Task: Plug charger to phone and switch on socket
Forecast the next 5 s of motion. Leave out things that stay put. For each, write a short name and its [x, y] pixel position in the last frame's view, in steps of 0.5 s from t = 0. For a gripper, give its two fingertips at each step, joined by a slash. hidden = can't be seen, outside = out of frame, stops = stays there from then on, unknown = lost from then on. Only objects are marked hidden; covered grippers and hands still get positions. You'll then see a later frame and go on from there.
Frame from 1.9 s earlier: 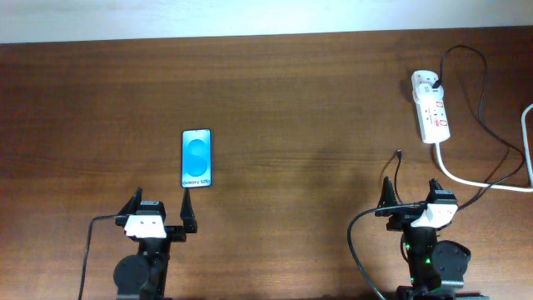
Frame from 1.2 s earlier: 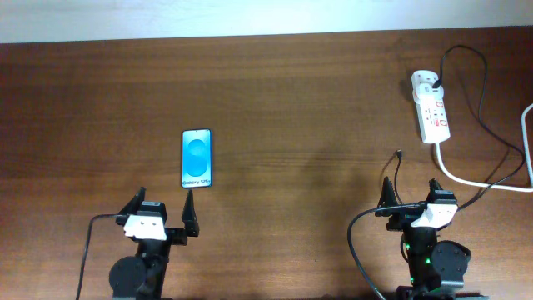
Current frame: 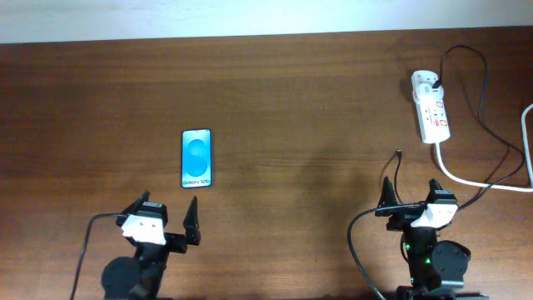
blue-screen smartphone: [197, 158] [197, 158] [197, 158] [197, 158] [197, 158] [197, 158] [197, 158] [196, 158] [195, 160] [194, 148] [193, 119]
robot's left gripper: [149, 192]/[194, 197] [138, 172]/[187, 177] [156, 133]/[199, 137] [174, 156]/[210, 157] [174, 150]/[210, 149] [179, 146]/[215, 144] [177, 155]/[213, 151] [179, 158]/[214, 158] [183, 155]/[211, 155] [181, 150]/[210, 150] [178, 114]/[211, 113]

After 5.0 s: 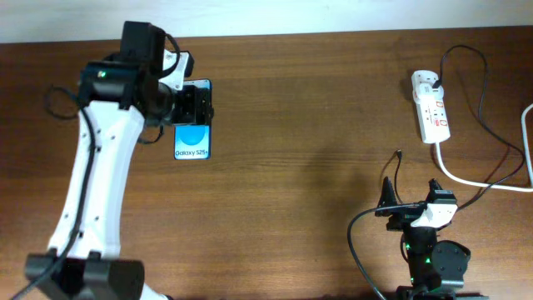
blue-screen smartphone: [193, 119] [204, 123] [211, 142] [216, 142] [220, 139] [235, 136] [249, 138] [249, 139] [249, 139] [248, 138] [252, 144]
robot's left gripper: [178, 114]/[211, 113] [190, 122]/[222, 118] [199, 147]/[227, 135] [202, 143]/[226, 123] [207, 141]/[229, 119] [224, 141]/[244, 115] [239, 144]/[261, 121] [239, 144]/[261, 120] [238, 143]/[259, 119] [238, 145]/[265, 115] [200, 132]/[236, 115]
robot's right gripper: [387, 179]/[430, 180] [387, 179]/[430, 180] [372, 182]/[409, 179] [340, 221]/[344, 207] [328, 171]/[342, 164] [244, 161]/[268, 147] [251, 146]/[261, 143] [256, 145]/[259, 145] [257, 144]/[258, 144] [249, 144]/[249, 144] [266, 151]/[267, 151]

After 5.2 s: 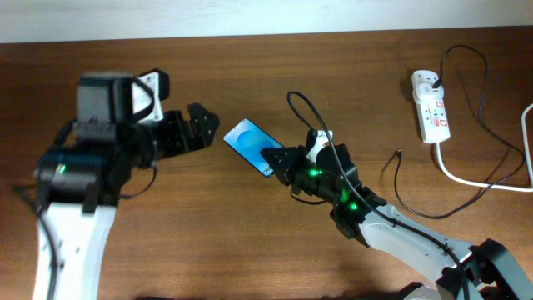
blue-screen smartphone: [254, 148] [244, 148] [244, 159] [251, 159] [261, 156] [243, 155] [238, 154] [238, 153] [237, 153] [227, 167] [210, 183]
robot's left gripper: [177, 132]/[217, 120] [161, 178]/[203, 173] [193, 201]/[214, 177] [186, 199]/[208, 169] [213, 163]/[223, 132] [235, 161]/[245, 135] [226, 152]/[232, 133] [230, 150]/[232, 139] [231, 146]/[231, 144] [228, 163]/[228, 161] [205, 175]/[206, 174]
robot's right gripper: [264, 153]/[265, 153] [257, 154]/[257, 155] [257, 163]/[257, 164] [260, 164]/[260, 165] [269, 159]/[269, 160] [246, 157]/[246, 157] [245, 158]/[245, 159] [245, 159]/[245, 159] [245, 158]/[245, 159] [244, 174]/[246, 184] [255, 193]/[269, 206]

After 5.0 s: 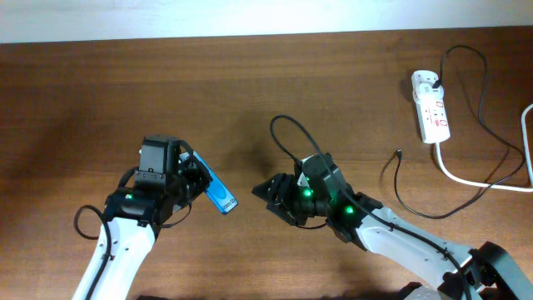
blue-screen smartphone: [210, 182] [213, 188] [217, 190] [219, 192] [220, 192] [220, 193] [221, 194] [221, 195] stops
black charger cable: [467, 144] [467, 144] [467, 144] [467, 144] [467, 144] [467, 144] [467, 144] [467, 144] [467, 144] [465, 144] [445, 146]
robot's left gripper: [204, 176]/[205, 175] [209, 181]/[210, 180] [214, 182]/[215, 182] [215, 184]/[216, 183] [218, 185]/[219, 184] [218, 185]/[219, 184] [218, 185]/[219, 184] [219, 186]/[219, 185] [218, 190]/[219, 189] stops
robot's right gripper: [255, 191]/[267, 206] [264, 199]/[281, 206] [280, 199]/[300, 203] [313, 177]/[339, 180] [327, 174]/[356, 178] [334, 174]/[366, 178] [409, 145]/[450, 163] [397, 149]/[410, 157] [402, 151]/[414, 159] [400, 149]/[411, 157] [396, 160]/[396, 160]

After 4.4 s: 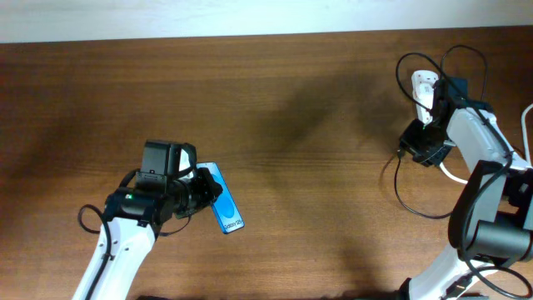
black charger cable: [467, 144] [448, 146] [428, 148] [426, 151] [425, 148] [415, 138] [414, 135] stops
robot's right gripper: [402, 149]/[413, 158] [396, 160]/[398, 161] [319, 168]/[322, 168] [307, 167]/[327, 168] [306, 175]/[339, 164] [298, 145]/[328, 122] [296, 115]/[333, 117] [325, 106]/[356, 129] [326, 120]/[356, 144] [358, 125]/[384, 153] [348, 122]/[368, 147]

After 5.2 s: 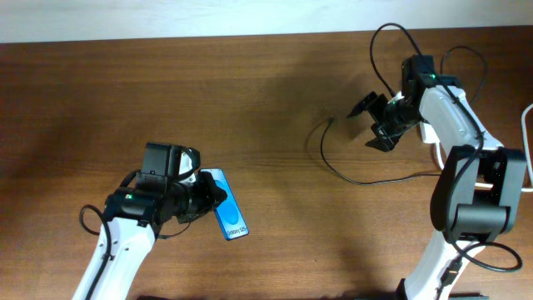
blue-screen smartphone: [225, 204] [225, 204] [225, 204] [226, 202] [231, 196] [234, 177] [220, 139] [197, 121] [219, 113] [234, 109] [235, 111]
black charger cable: [414, 133] [414, 133] [414, 133] [414, 134] [414, 137] [412, 141] [406, 151] [400, 155] [386, 146] [377, 139] [377, 140]
robot's left gripper: [223, 196]/[224, 196] [223, 196]/[224, 196] [223, 196]/[224, 196] [223, 196]/[224, 196] [223, 196]/[224, 196] [233, 163]/[234, 162] [226, 125]/[226, 125] [191, 115]/[191, 115] [227, 98]/[227, 98] [238, 103]/[238, 103] [237, 102]/[237, 102]
robot's right gripper: [348, 117]/[366, 143] [337, 105]/[353, 130] [334, 110]/[350, 135] [322, 112]/[332, 134] [326, 122]/[328, 127] [330, 143]/[330, 143] [285, 183]/[285, 183] [320, 227]/[320, 227] [278, 183]/[278, 182] [255, 169]/[255, 169] [254, 170]/[255, 170]

